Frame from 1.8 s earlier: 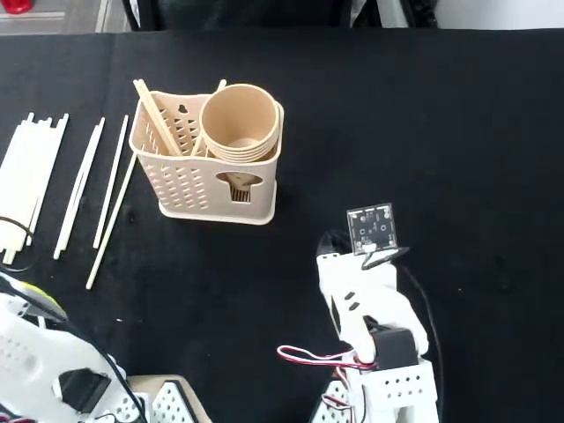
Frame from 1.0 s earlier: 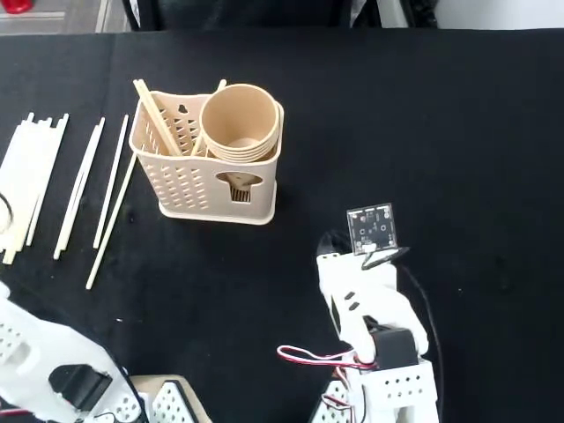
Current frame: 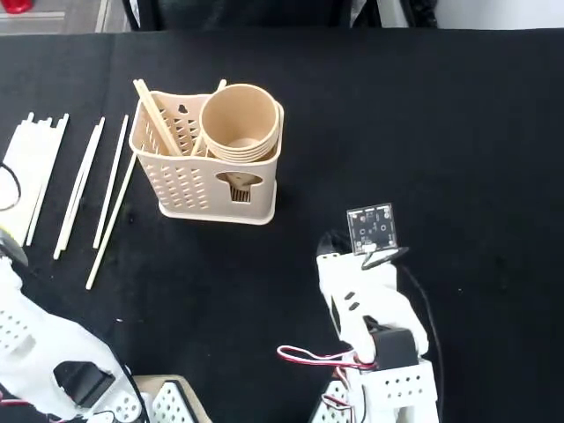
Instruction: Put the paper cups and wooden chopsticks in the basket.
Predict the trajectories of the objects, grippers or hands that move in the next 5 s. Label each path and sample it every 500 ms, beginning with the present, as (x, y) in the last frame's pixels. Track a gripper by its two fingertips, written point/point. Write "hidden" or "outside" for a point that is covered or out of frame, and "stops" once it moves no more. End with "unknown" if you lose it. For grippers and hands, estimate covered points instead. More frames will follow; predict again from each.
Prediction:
wooden chopstick: hidden hidden hidden hidden hidden (79, 72) (121, 97) (161, 136) stops
left gripper: (0, 264)/(26, 264) (0, 274)/(35, 273) (0, 248)/(28, 246) (0, 197)/(10, 194) (1, 96)/(4, 85) (29, 47)/(42, 33) (90, 64)/(104, 56) (84, 110)/(152, 93) (22, 154)/(79, 160) (43, 162)/(89, 165) (63, 166)/(102, 168)

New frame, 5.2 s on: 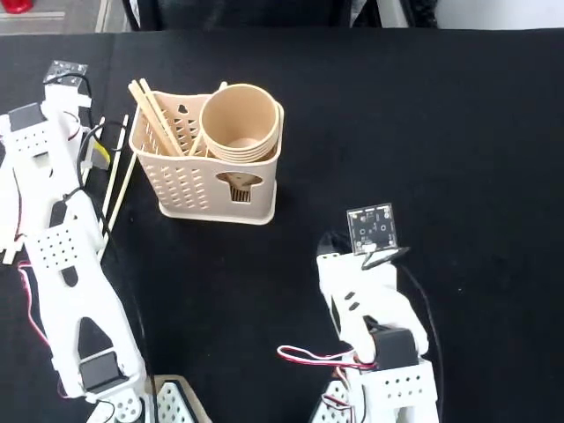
wooden chopstick: (77, 191) (75, 192) (65, 209) (42, 229) hidden hidden hidden (133, 74) (161, 126) (159, 130) (159, 130)
wooden chopstick: (84, 183) (81, 185) (70, 203) (47, 224) hidden hidden hidden (139, 81) (167, 125) (166, 131) (166, 131)
left gripper: (70, 167)/(107, 168) (78, 171)/(95, 170) (72, 188)/(82, 188) (52, 209)/(63, 210) (21, 187)/(27, 186) (10, 151)/(11, 147) (62, 113)/(67, 110) (114, 75)/(124, 73) (99, 108)/(138, 103) (43, 148)/(93, 142) (66, 181)/(107, 183)

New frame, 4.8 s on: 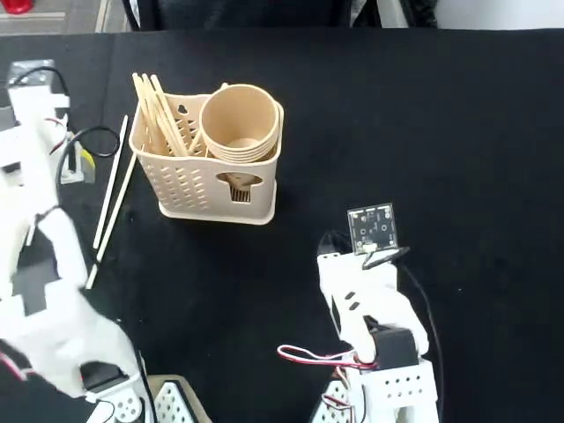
wooden chopstick: (111, 182) (111, 182) hidden (46, 189) hidden hidden hidden (48, 90) (148, 75) (159, 108) (163, 123)
wooden chopstick: (112, 219) (112, 219) hidden hidden hidden hidden hidden (34, 72) (139, 51) (156, 87) (163, 107)
left gripper: (48, 179)/(93, 182) (93, 183)/(130, 185) (95, 178)/(104, 178) (60, 185)/(69, 186) (34, 178)/(40, 178) (10, 167)/(13, 165) (0, 101)/(9, 94) (18, 75)/(34, 60) (120, 30)/(133, 25) (142, 68)/(164, 66) (124, 102)/(152, 101)

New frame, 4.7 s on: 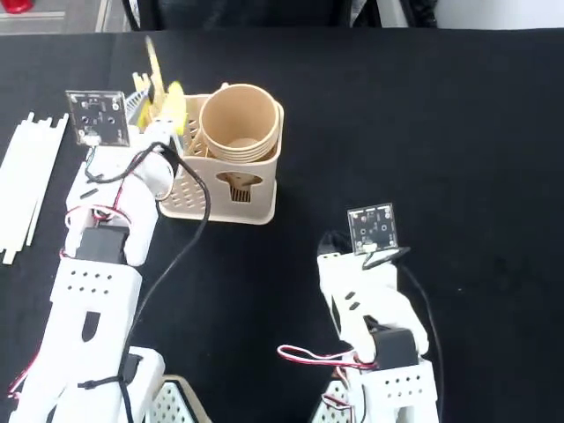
wooden chopstick: (162, 101) (163, 110) (164, 119) (165, 128) stops
wooden chopstick: (38, 186) (38, 186) (38, 186) (38, 186) (38, 186) (38, 186) (38, 186) (44, 169) (38, 129) (20, 124) (7, 119)
wooden chopstick: (48, 180) (48, 180) (48, 180) (48, 180) (48, 180) (45, 181) (41, 184) (49, 188) stops
left gripper: (152, 84)/(176, 82) (105, 115)/(137, 114) (59, 145)/(97, 145) (13, 176)/(57, 177) (11, 163)/(50, 163) (21, 169)/(52, 169) (34, 176)/(47, 175) (43, 156)/(55, 155) (25, 109)/(36, 107) (4, 103)/(12, 100) (0, 96)/(1, 93)

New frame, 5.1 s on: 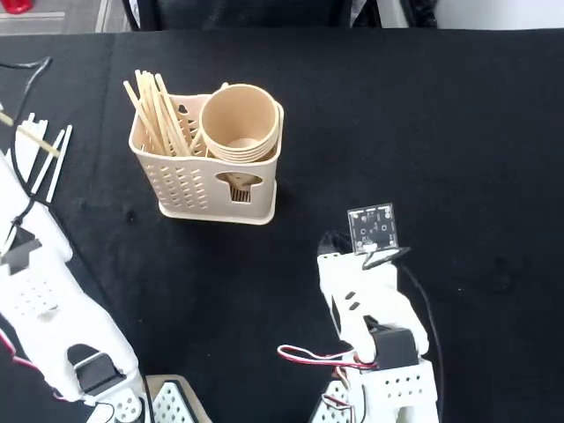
wooden chopstick: hidden hidden hidden hidden (69, 72) (105, 64) (133, 45) (140, 54) (163, 125) (159, 135) (159, 135)
wooden chopstick: hidden hidden hidden hidden (76, 83) (110, 73) (134, 56) (140, 64) (157, 137) (152, 156) (152, 156)
wooden chopstick: (5, 118) (26, 153) (46, 188) (45, 264) (52, 315) hidden hidden hidden hidden hidden (54, 317)
left gripper: (0, 95)/(0, 93) (0, 100)/(0, 95) (0, 104)/(0, 97) (0, 117)/(0, 110) (35, 93)/(46, 83) (93, 56)/(108, 48) (108, 18)/(121, 16) (117, 23)/(129, 21) (144, 71)/(172, 65) (69, 116)/(106, 108) (51, 236)/(91, 240)

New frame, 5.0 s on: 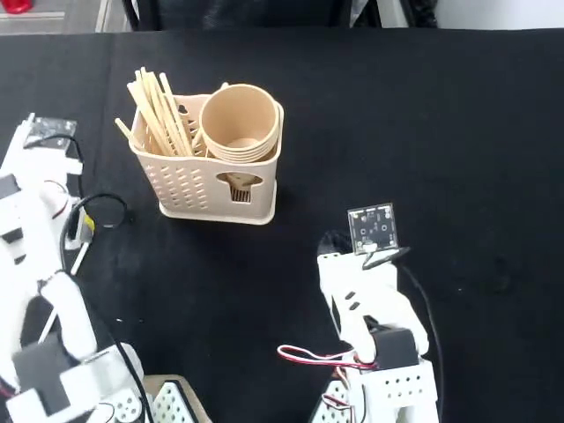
wooden chopstick: (54, 317) (56, 308) (57, 299) (47, 242) (31, 147) (66, 96) (126, 106) (157, 140) stops
left gripper: (51, 236)/(91, 240) (66, 239)/(93, 241) (80, 241)/(96, 243) (67, 221)/(78, 220) (22, 131)/(26, 124) (23, 63)/(30, 52) (64, 51)/(86, 38) (54, 62)/(81, 47) (6, 91)/(28, 77) (19, 153)/(58, 151) (36, 165)/(71, 164)

